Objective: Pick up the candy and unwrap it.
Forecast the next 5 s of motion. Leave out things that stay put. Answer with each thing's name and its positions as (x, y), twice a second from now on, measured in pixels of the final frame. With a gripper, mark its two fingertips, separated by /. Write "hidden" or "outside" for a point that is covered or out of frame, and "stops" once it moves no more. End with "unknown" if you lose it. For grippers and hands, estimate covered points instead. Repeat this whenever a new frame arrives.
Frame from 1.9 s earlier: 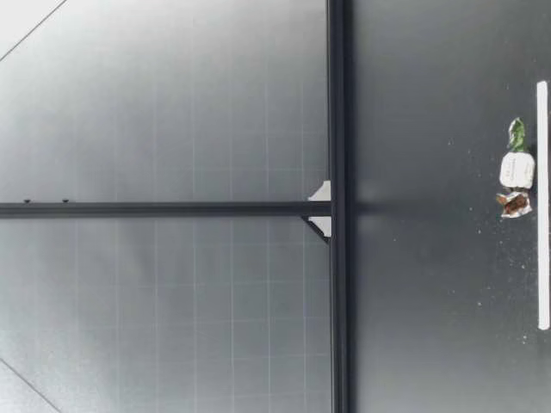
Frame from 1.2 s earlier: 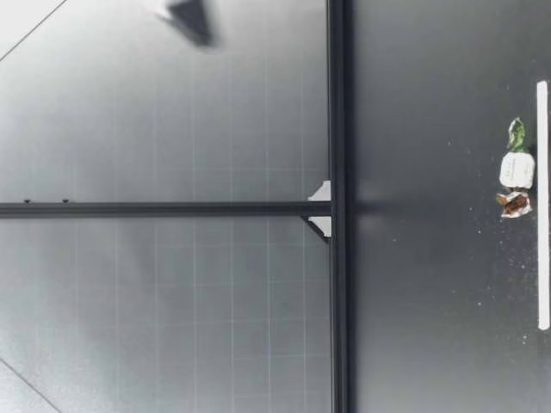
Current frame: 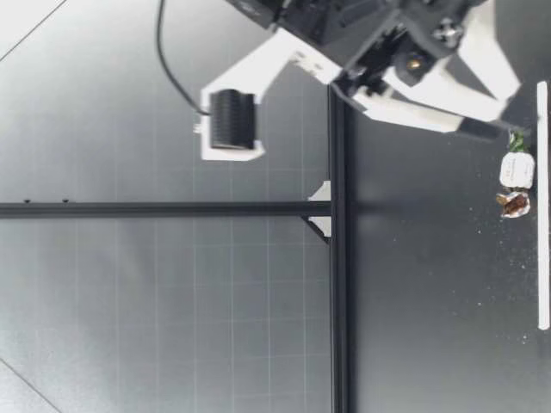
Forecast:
foil candy wrapper: (516, 169) (517, 180) (411, 188) (305, 196) (216, 203) (196, 210) (185, 213) (187, 214) (191, 218) (193, 221) (184, 218)
robot's left gripper: outside outside outside (174, 396)/outside (187, 288)/(192, 305) (184, 249)/(187, 258) (193, 258)/(193, 258) (192, 269)/(192, 269) (181, 279)/(181, 279) (175, 285)/(175, 285) (161, 281)/(161, 281)
robot's right gripper: (514, 110)/(463, 121) (514, 116)/(498, 119) (453, 124)/(453, 124) (257, 135)/(257, 135) (206, 142)/(207, 142) (183, 155)/(183, 155) (191, 151)/(191, 151) (183, 127)/(183, 127) (183, 115)/(183, 115) (171, 117)/(171, 117) (120, 142)/(131, 152)

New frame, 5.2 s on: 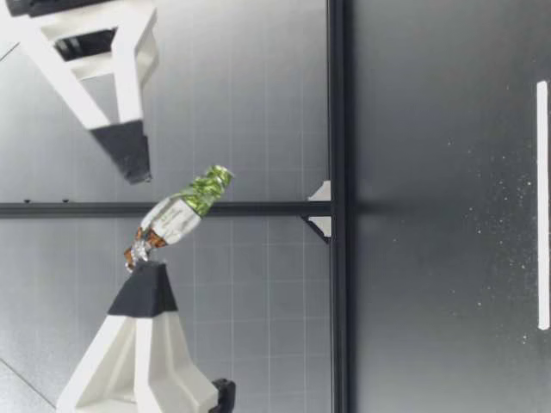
foil candy wrapper: (178, 216) (179, 217) (180, 217) (184, 217) (191, 212) (199, 206) (206, 198) (207, 184) (217, 182) (350, 169) (449, 158)
white candy piece: hidden hidden hidden (189, 217) (230, 226) (299, 242) (355, 255) hidden hidden hidden hidden
robot's left gripper: (155, 281)/(155, 281) (158, 281)/(158, 281) (164, 279)/(164, 279) (189, 290)/(189, 290) (215, 284)/(191, 293) (224, 238)/(191, 237) (294, 238)/(279, 221) (244, 258)/(231, 254) (217, 264)/(211, 264) (202, 271)/(196, 271) (182, 274)/(175, 275)
robot's right gripper: (112, 152)/(125, 162) (141, 178)/(149, 183) (154, 190)/(156, 191) (150, 181)/(150, 181) (150, 179)/(150, 179) (171, 183)/(171, 183) (160, 169)/(160, 169) (171, 160)/(171, 160) (183, 161)/(183, 162) (188, 160)/(190, 164) (177, 151)/(181, 157)

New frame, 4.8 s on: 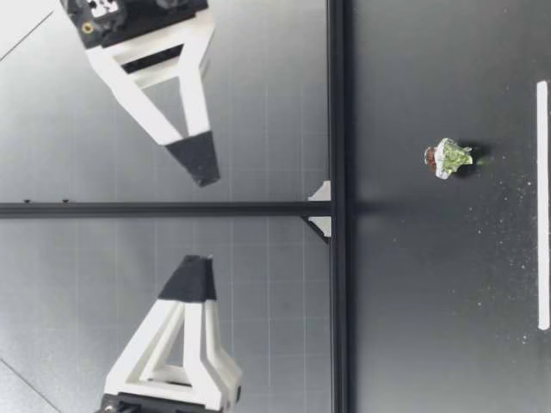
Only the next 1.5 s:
robot's left gripper: (202, 271)/(195, 271) (166, 279)/(159, 282) (160, 280)/(156, 284) (148, 285)/(144, 289)
robot's right gripper: (187, 159)/(190, 163) (118, 136)/(132, 145) (102, 120)/(119, 132) (85, 95)/(106, 111)

